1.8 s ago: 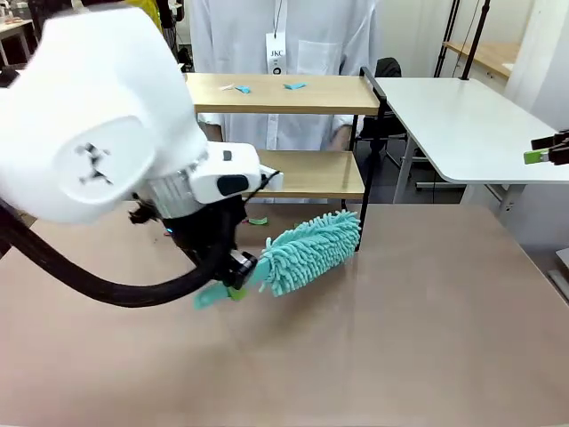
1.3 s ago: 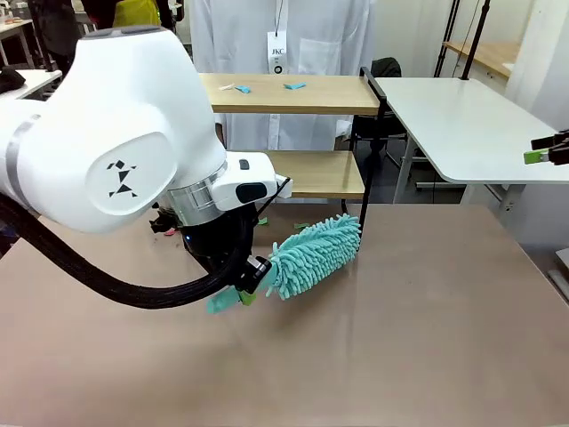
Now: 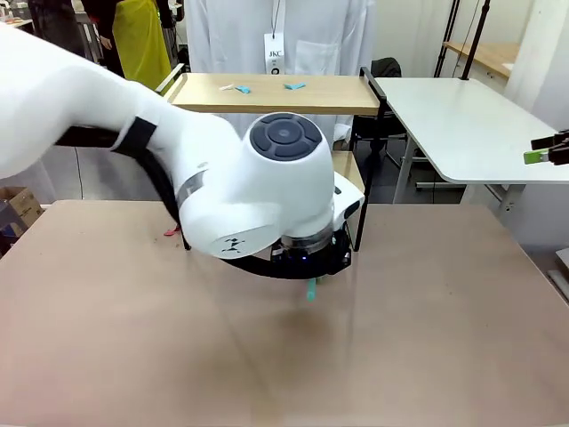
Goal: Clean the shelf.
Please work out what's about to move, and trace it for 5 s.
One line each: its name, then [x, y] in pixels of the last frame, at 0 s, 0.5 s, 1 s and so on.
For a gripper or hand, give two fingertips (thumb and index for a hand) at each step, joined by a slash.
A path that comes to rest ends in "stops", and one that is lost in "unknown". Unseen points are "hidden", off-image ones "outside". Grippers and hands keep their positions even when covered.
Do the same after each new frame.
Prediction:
teal microfiber duster: [313, 231] [325, 242] [328, 244] [308, 245] [273, 246] [237, 249] [213, 248] [213, 246] [218, 244] [229, 241] [242, 238]
robot's left gripper: [318, 278]/[312, 278] [338, 285]/[332, 285] [341, 293]/[335, 293] [326, 295]/[320, 295] [283, 295]/[277, 295] [231, 302]/[224, 302] [183, 302]/[177, 301] [187, 301]/[181, 301] [197, 294]/[191, 294] [197, 286]/[191, 285] [209, 275]/[204, 273]

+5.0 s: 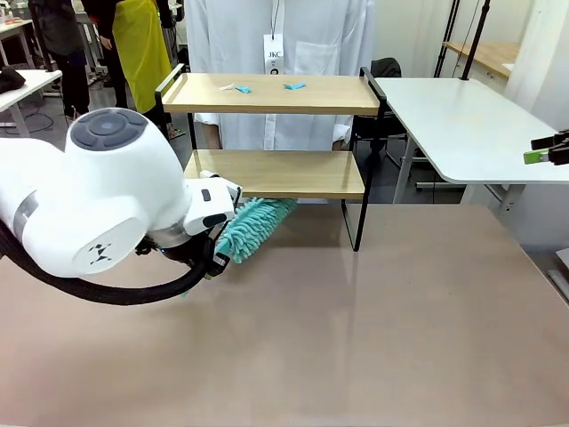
teal microfiber duster: [242, 238] [258, 244] [227, 255] [181, 259] [146, 263] [145, 263] [144, 262] [144, 262] [144, 262] [144, 262] [170, 230]
hand on the left: [222, 165]/[215, 178] [223, 165]/[216, 178] [224, 165]/[217, 178] [224, 165]/[217, 178] [224, 165]/[217, 178] [224, 165]/[217, 178] [269, 77]/[261, 87] [281, 62]/[271, 74] stops
hand on the right: [329, 169]/[334, 182] [330, 169]/[335, 182] [330, 169]/[335, 182] [330, 169]/[335, 182] [330, 169]/[335, 182] [330, 169]/[335, 182] [331, 169]/[337, 182] [337, 170]/[342, 184] [339, 173]/[345, 186] [331, 184]/[335, 198] [325, 187]/[328, 201]
robot's left gripper: [209, 275]/[204, 273] [197, 278]/[194, 274] [157, 281]/[156, 276] [36, 266]/[37, 260] [28, 251]/[29, 245] [26, 252]/[27, 246] [26, 252]/[28, 246] [26, 252]/[28, 246] [26, 252]/[28, 246] [26, 252]/[28, 246] [30, 220]/[33, 213]

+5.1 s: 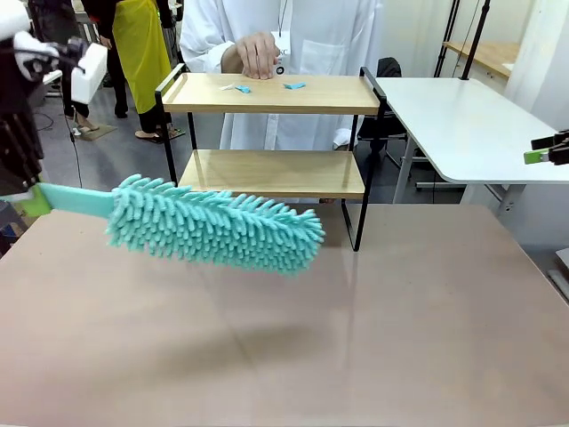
teal microfiber duster: [176, 222] [230, 153] [283, 84] [332, 28] [336, 40] [342, 50] [355, 74] [354, 80] [350, 82] [314, 80] [262, 78]
blue paper scrap: [294, 85] [294, 85] [294, 85] [294, 85] [294, 85] [294, 85] [294, 85] [294, 85] [294, 85] [288, 87] [242, 88]
hand on the left: [277, 61]/[270, 77] [259, 98]/[252, 113] [241, 135]/[234, 149] [227, 165]/[220, 178] stops
robot's left gripper: [40, 212]/[43, 206] [108, 152]/[110, 148] [208, 72]/[201, 71] [297, 59]/[287, 58] [339, 74]/[330, 73] [340, 72]/[330, 72] [372, 111]/[364, 112] [367, 115]/[358, 116] [362, 118]/[354, 119] [329, 116]/[321, 117] [273, 116]/[265, 115]

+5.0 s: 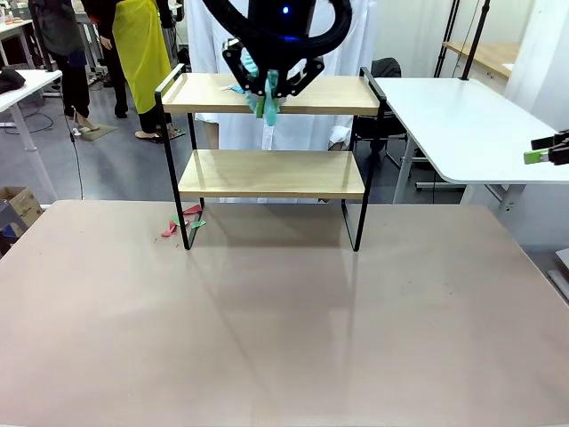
teal microfiber duster: [262, 78] [225, 80] [167, 76] [155, 46] [158, 19] [177, 37] [196, 76] [216, 114] [216, 185] [195, 244] [193, 253]
blue paper scrap: [238, 89] [207, 90] [135, 134] [155, 223] [152, 225] [152, 225] [152, 225] [152, 225] [152, 225] [152, 225] hidden
blue paper scrap: [242, 88] [211, 90] [175, 163] [165, 226] [165, 226] [165, 226] [165, 226] [165, 226] [165, 226] hidden hidden
white paper scrap: [227, 87] [197, 89] hidden [176, 212] stops
robot's left gripper: [273, 116]/[265, 115] [234, 118]/[226, 116] [168, 111]/[160, 108] [140, 68]/[131, 62] [146, 57]/[137, 52] [162, 35]/[153, 31] [112, 58]/[104, 54] [113, 116]/[110, 111] [109, 189]/[110, 183] [95, 234]/[96, 229] [97, 232]/[99, 226]

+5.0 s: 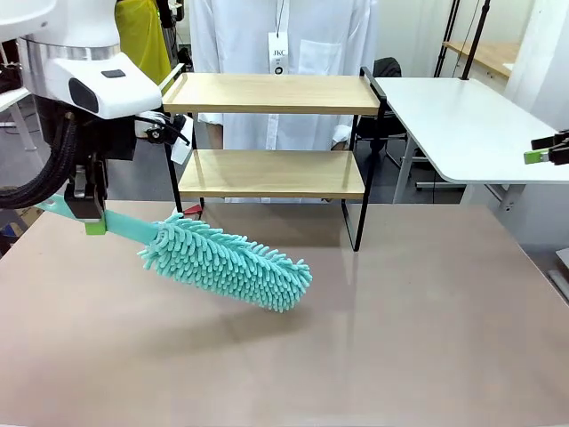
teal microfiber duster: [193, 253] [193, 253] [196, 258] [213, 263] [236, 253] [248, 235] stops
robot's left gripper: [97, 232]/[99, 226] [97, 232]/[99, 226] [98, 233]/[99, 228] [105, 247]/[108, 242] [128, 263]/[130, 258] [146, 257]/[147, 253] stops
robot's right gripper: [532, 148]/[525, 158] [532, 148]/[525, 158] [529, 145]/[523, 157] [468, 137]/[477, 151] [452, 151]/[479, 166] [431, 157]/[449, 177] [420, 162]/[434, 182] [396, 178]/[409, 201] [364, 197]/[380, 220] [349, 205]/[365, 228] [325, 214]/[339, 237]

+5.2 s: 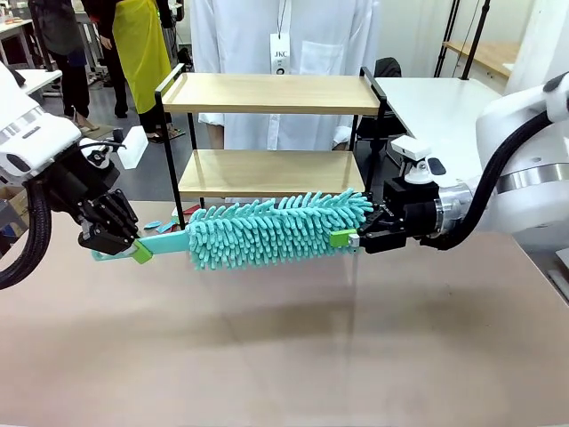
teal microfiber duster: [251, 234] [249, 235] [249, 236] [250, 237] [250, 237] [250, 237] [252, 233] [269, 195] [328, 89] [418, 20] [485, 22]
robot's left gripper: [147, 259]/[149, 254] [146, 259]/[148, 254] [146, 259]/[148, 255] [146, 261]/[148, 253] [140, 257]/[149, 235] [67, 209]/[90, 188] [4, 193]/[31, 172] [9, 199]/[37, 179] stops
robot's right gripper: [311, 223]/[317, 234] [311, 224]/[313, 228] [312, 224]/[314, 228] [312, 224]/[314, 228] [312, 225]/[314, 229] [312, 225]/[314, 229] [312, 225]/[314, 229] [329, 194]/[330, 199] [393, 88]/[395, 91] [488, 31]/[487, 31] outside

